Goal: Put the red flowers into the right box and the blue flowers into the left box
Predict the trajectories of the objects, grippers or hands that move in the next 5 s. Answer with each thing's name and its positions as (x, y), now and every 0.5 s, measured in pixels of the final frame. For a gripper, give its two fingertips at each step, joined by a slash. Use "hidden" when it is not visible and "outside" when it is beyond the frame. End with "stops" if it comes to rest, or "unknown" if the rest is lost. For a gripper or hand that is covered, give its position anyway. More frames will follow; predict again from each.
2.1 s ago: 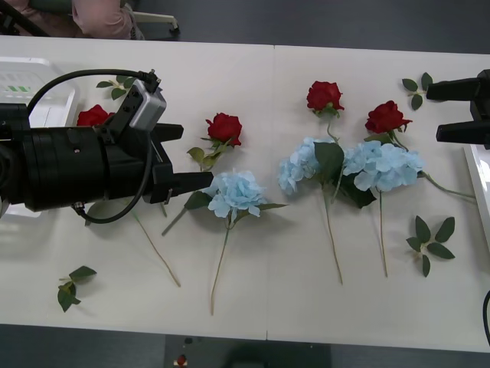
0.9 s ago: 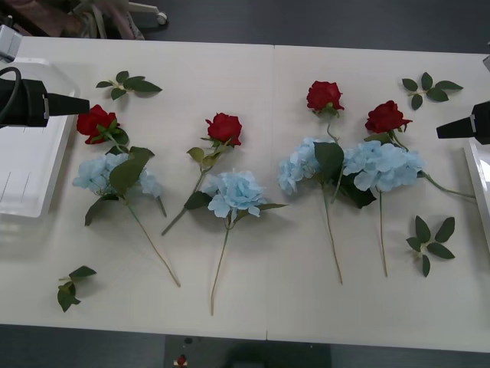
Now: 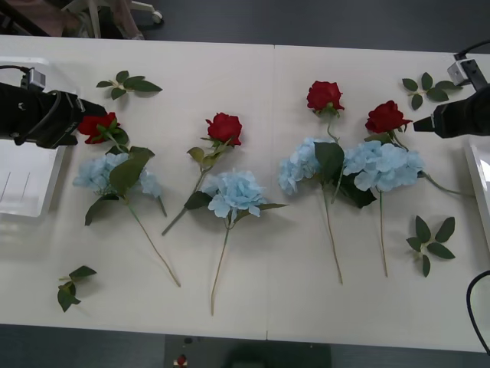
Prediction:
red rose: (116, 149) (116, 149) (116, 149) (116, 149) (125, 148) (122, 127) (131, 75) (187, 52) (278, 58) (345, 48) (366, 53)
red rose: (406, 146) (406, 146) (406, 146) (406, 146) (408, 148) (411, 139) (444, 107) (485, 89) hidden hidden hidden
robot's left gripper: (104, 113)/(79, 138) (119, 128)/(95, 153) (135, 133)/(108, 155) (145, 140)/(116, 158) (127, 146)/(124, 148) (124, 139)/(124, 139) (128, 77)/(128, 77) (179, 42)/(179, 42) (285, 49)/(285, 49) (342, 28)/(341, 28) (364, 33)/(364, 33)
robot's right gripper: (417, 125)/(453, 117) (401, 129)/(438, 120) (392, 139)/(427, 128) (386, 147)/(420, 134) (397, 148)/(404, 145) (398, 142)/(398, 142) (440, 105)/(440, 105) outside outside outside outside

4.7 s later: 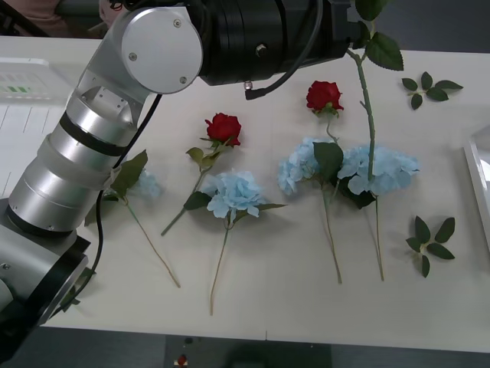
red rose: (362, 50) (368, 55) (368, 55) (368, 55) (368, 55) (368, 55) (372, 55) (402, 61) (455, 67) hidden hidden
robot's left gripper: (359, 28)/(358, 29) (364, 33)/(364, 33) (364, 33)/(364, 33) (364, 33)/(364, 33) (364, 33)/(364, 33) (364, 33)/(364, 33) (377, 29)/(352, 38) (393, 23)/(340, 42) (329, 77)/(293, 97) (191, 183)/(166, 191) (139, 187)/(111, 203)
robot's right gripper: outside outside (482, 137)/(465, 116) (438, 128)/(409, 120) (378, 109)/(361, 108) (366, 110)/(366, 110) (366, 110)/(366, 110) (387, 114)/(387, 114) (482, 132)/(482, 132) outside outside

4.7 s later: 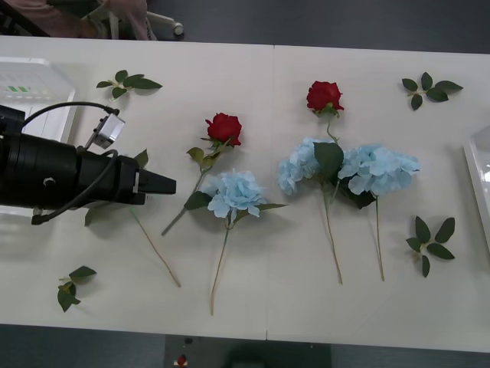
blue hydrangea: (124, 199) (126, 199) (127, 199) (131, 200) (133, 197) (109, 183) (66, 161) (24, 139) hidden hidden (17, 124)
blue hydrangea: (379, 192) (379, 192) (379, 192) (379, 192) (379, 192) (379, 192) (378, 193) (378, 194) (378, 194) (381, 191) (372, 152)
blue hydrangea: (232, 219) (232, 219) (232, 219) (232, 219) (232, 219) (230, 216) (227, 210) (224, 204) stops
robot's left gripper: (171, 189)/(145, 199) (126, 188)/(98, 206) (125, 185)/(93, 200) (144, 189)/(112, 203) (138, 193)/(120, 200) (128, 187)/(126, 187) (54, 108)/(51, 108) outside outside outside outside
robot's right gripper: outside outside outside (459, 175)/(484, 185) (380, 195)/(410, 202) (364, 200)/(398, 205) (361, 218)/(395, 221) (355, 219)/(389, 219) (371, 220)/(377, 220) (376, 219)/(376, 219) (373, 182)/(373, 182)

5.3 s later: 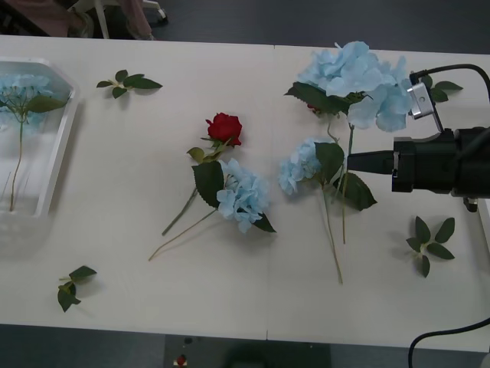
blue hydrangea: (352, 115) (333, 54) (311, 28) (306, 23) (306, 23) (306, 23) (252, 19) (184, 15) (110, 20) (11, 61) hidden
robot's left gripper: outside (6, 82)/outside (126, 142)/(96, 131) (189, 153)/(164, 146) (302, 130)/(262, 120) (299, 128)/(285, 125) (282, 129)/(282, 129) (245, 118)/(245, 118) (87, 96)/(87, 97) outside outside
robot's right gripper: (347, 160)/(347, 160) (310, 101)/(310, 101) (280, 64)/(280, 64) (281, 63)/(281, 63) (281, 63)/(281, 63) (281, 63)/(281, 63) (281, 63)/(281, 64) (285, 56)/(278, 70) (287, 57)/(280, 71) (346, 74)/(355, 91) (371, 98)/(398, 124)

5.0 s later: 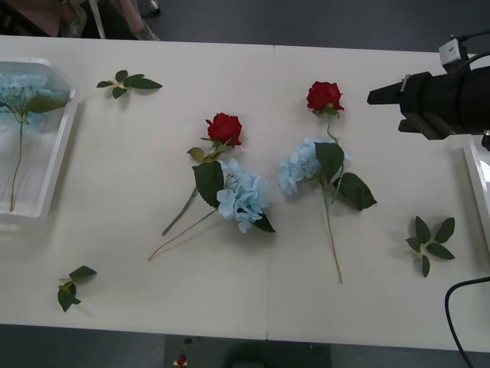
red rose: (328, 129) (328, 129) (328, 129) (328, 129) (328, 129) (330, 130) (341, 128) (407, 99) hidden hidden hidden
blue hydrangea: hidden (4, 123) (6, 132) stops
blue hydrangea: (324, 189) (324, 189) (324, 189) (324, 189) (324, 189) (324, 190) (316, 187) (310, 185) stops
robot's left gripper: outside outside outside (9, 115)/outside (116, 102)/(77, 103) (192, 130)/(155, 121) (222, 159)/(188, 145) (233, 163)/(201, 146) (233, 169)/(201, 152) (231, 168)/(205, 158) (225, 166)/(210, 160)
robot's right gripper: (371, 98)/(398, 124) (359, 94)/(395, 112) (351, 116)/(388, 125) (332, 127)/(368, 133) (319, 134)/(356, 137) (323, 138)/(348, 140) (334, 140)/(335, 140) (393, 105)/(394, 105) outside outside outside

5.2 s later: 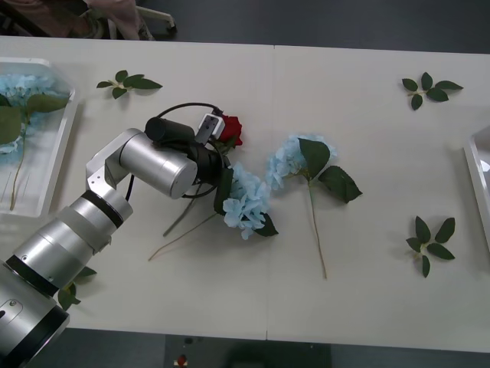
red rose: (211, 163) (214, 164) (209, 139) (204, 113) (199, 138) (196, 170) stops
robot's left gripper: (221, 165)/(213, 162) (215, 161)/(214, 160) (221, 133)/(220, 133) (210, 106)/(209, 105) (211, 104)/(192, 98) (204, 116)/(178, 107) (200, 151)/(176, 141) (213, 160)/(185, 149) (221, 158)/(187, 147) (211, 152)/(198, 148) (209, 153)/(202, 151)
robot's right gripper: outside outside outside (488, 124)/outside (467, 122)/(474, 90) (445, 137)/(455, 117) (389, 150)/(412, 154) (346, 172)/(381, 181) (321, 183)/(359, 187) (310, 202)/(349, 207) (292, 206)/(331, 207)

